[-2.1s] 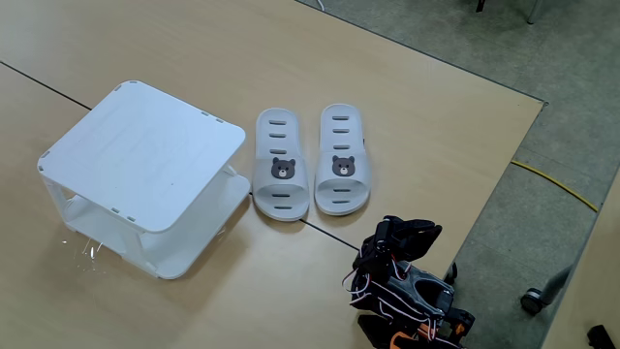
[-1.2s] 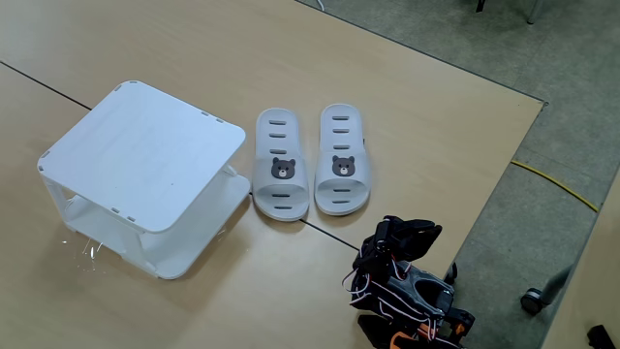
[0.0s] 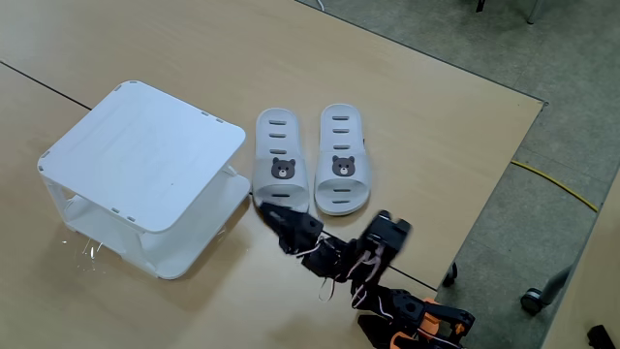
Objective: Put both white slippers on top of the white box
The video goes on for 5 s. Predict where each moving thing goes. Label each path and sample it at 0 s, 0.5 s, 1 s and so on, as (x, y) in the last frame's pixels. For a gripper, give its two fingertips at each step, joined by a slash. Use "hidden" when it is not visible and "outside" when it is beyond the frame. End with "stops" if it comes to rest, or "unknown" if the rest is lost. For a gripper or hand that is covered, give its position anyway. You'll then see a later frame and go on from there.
white bear slipper: (280, 165) (280, 165) (280, 165) (280, 165) (280, 165) (281, 162) (282, 154) (285, 133) (294, 88) (231, 109) (166, 183)
black robot gripper: (263, 202)/(261, 207) (255, 239)/(255, 245) (288, 195)/(288, 202) (290, 180)/(288, 193) (282, 167)/(278, 188) (281, 158)/(278, 181) (281, 144)/(279, 164) (284, 120)/(283, 135) (296, 77)/(294, 90) (239, 101)/(240, 116) (182, 171)/(189, 185)

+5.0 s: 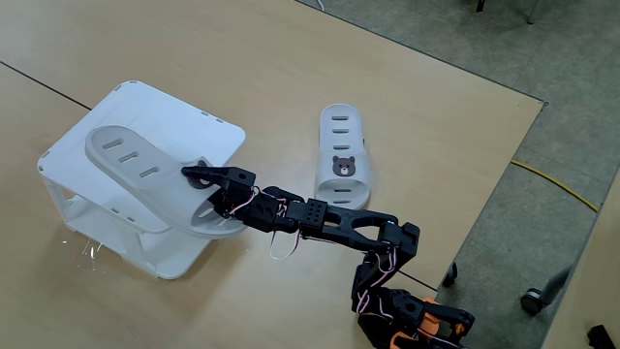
white bear slipper: (166, 183) (120, 185) (112, 174) (117, 178) stops
black robot gripper: (182, 171)/(189, 185) (133, 173)/(141, 187) (123, 156)/(131, 174) (124, 152)/(133, 182) (126, 159)/(139, 188) (164, 170)/(169, 197) (204, 130)/(200, 136) (274, 151)/(270, 154) (296, 185)/(294, 190) (338, 181)/(337, 190) (342, 170)/(340, 188)

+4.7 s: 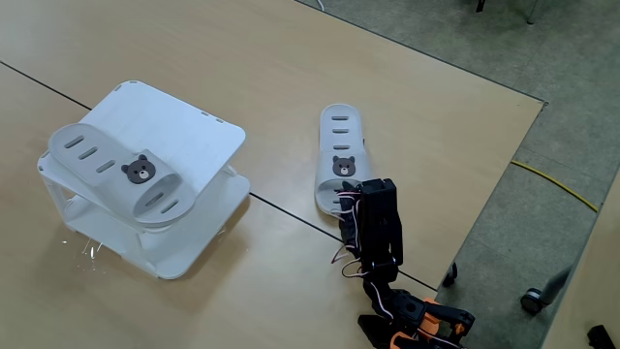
white bear slipper: (342, 161) (342, 161) (342, 161) (346, 128) (350, 90) (338, 48) (261, 57) (193, 106) (162, 120) (163, 124) (170, 128)
black robot gripper: (344, 180)/(342, 191) (340, 164)/(339, 186) (345, 149)/(343, 174) (348, 116)/(344, 133) (352, 80)/(347, 91) (345, 43)/(341, 58) (272, 55)/(270, 69) (206, 94)/(208, 110) (175, 107)/(179, 123) (174, 111)/(180, 131) (179, 114)/(187, 139)

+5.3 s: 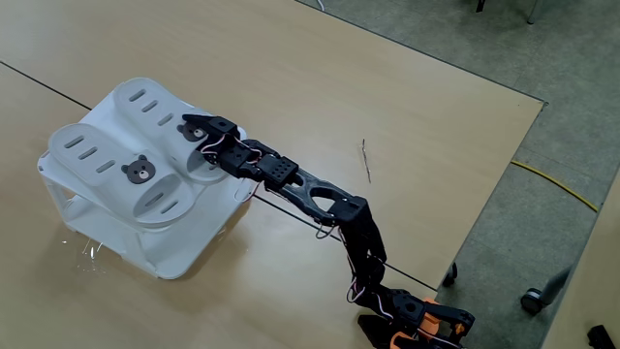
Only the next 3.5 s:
black robot gripper: (182, 116)/(191, 144) (196, 122)/(200, 152) (229, 124)/(225, 150) (296, 149)/(290, 160) (367, 179)/(362, 180) (426, 216)/(430, 219) (440, 225)/(441, 228) (440, 225)/(441, 228)

